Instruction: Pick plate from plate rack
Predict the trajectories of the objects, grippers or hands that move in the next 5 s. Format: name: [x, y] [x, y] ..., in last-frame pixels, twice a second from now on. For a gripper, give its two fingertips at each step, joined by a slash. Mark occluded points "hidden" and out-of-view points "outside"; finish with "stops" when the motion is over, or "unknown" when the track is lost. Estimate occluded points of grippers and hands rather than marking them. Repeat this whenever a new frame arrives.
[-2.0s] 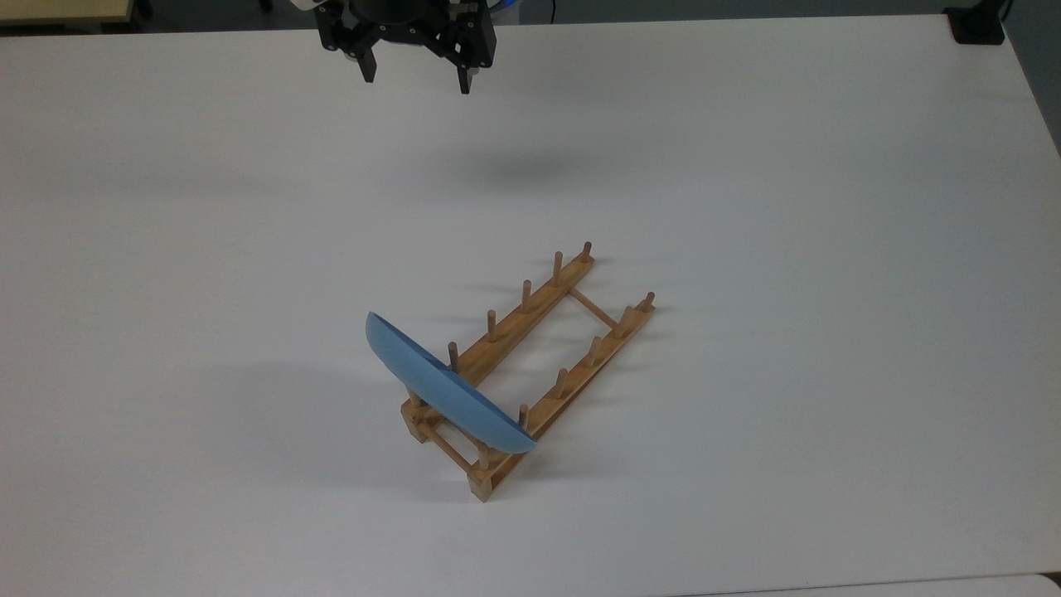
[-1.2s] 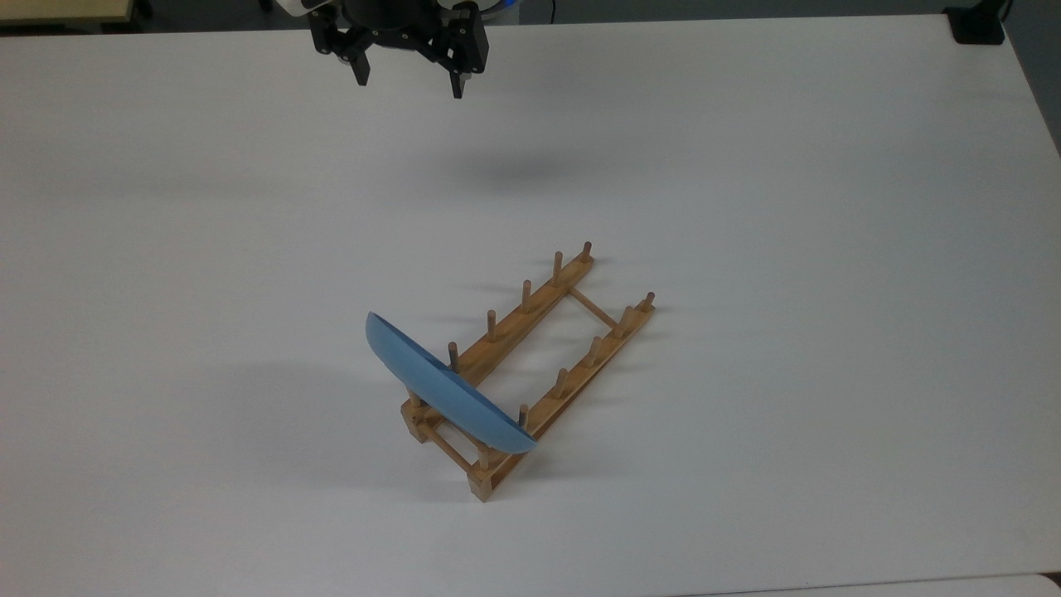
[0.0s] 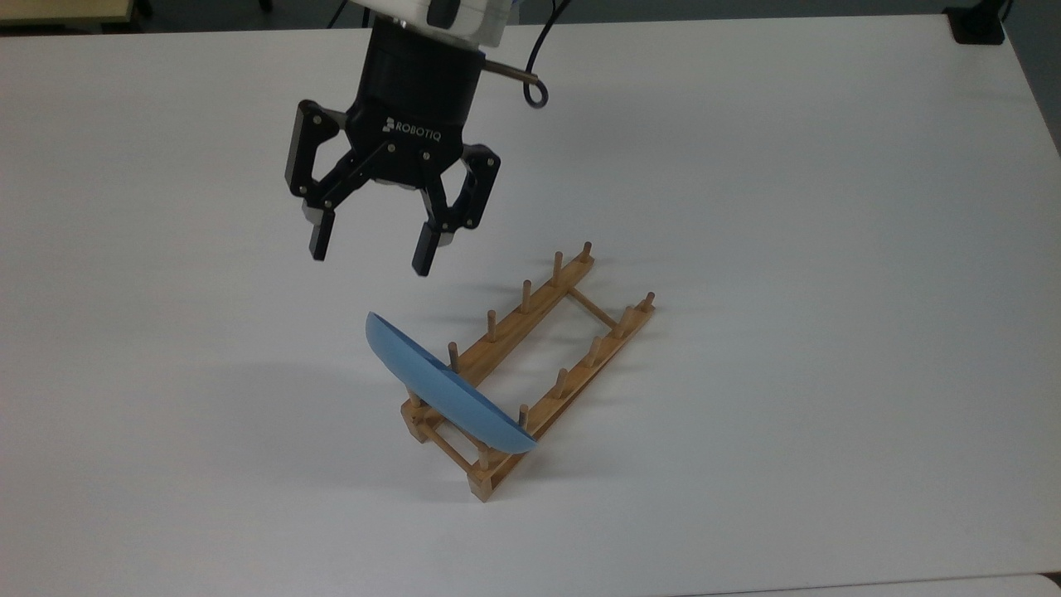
blue plate: [449, 385] [449, 385] [449, 385] [448, 386] [443, 392] [445, 399] [458, 413] stops
wooden plate rack: [527, 370] [527, 370] [527, 370] [527, 371] [529, 381] [534, 391] stops
gripper: [318, 256]/[413, 272] [364, 342]/[444, 352] [381, 365]/[448, 371] [379, 379]/[433, 383] [394, 387]/[406, 388] [381, 358]/[394, 359] [342, 251]/[363, 257] [382, 313]/[440, 320] [404, 351]/[440, 353] [389, 351]/[424, 353] [387, 354]/[410, 355]

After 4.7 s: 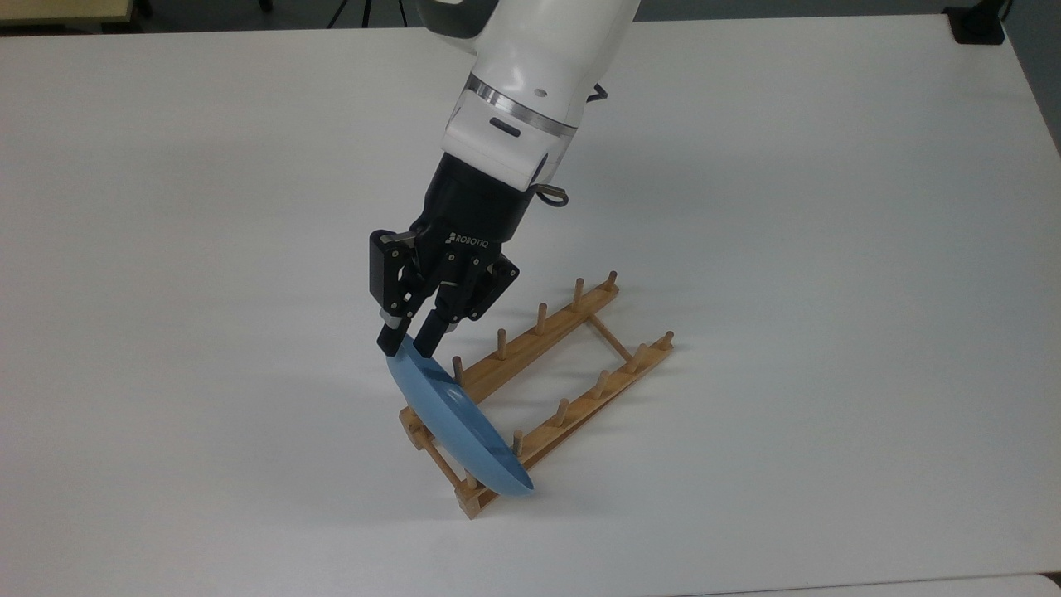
blue plate: [458, 413] [456, 412] [454, 410] [441, 385] [430, 364] [481, 301] [459, 185] [451, 179] [438, 212] stops
wooden plate rack: [534, 391] [534, 391] [533, 391] [526, 381] stops
gripper: [386, 351]/[421, 353] [387, 357]/[409, 358] [390, 361]/[401, 362] [385, 358]/[392, 358] [333, 280]/[343, 284] [369, 231]/[378, 234] [367, 149]/[374, 149] [372, 159]/[378, 159] [365, 196]/[372, 196] [311, 193]/[362, 196] [314, 142]/[393, 156]

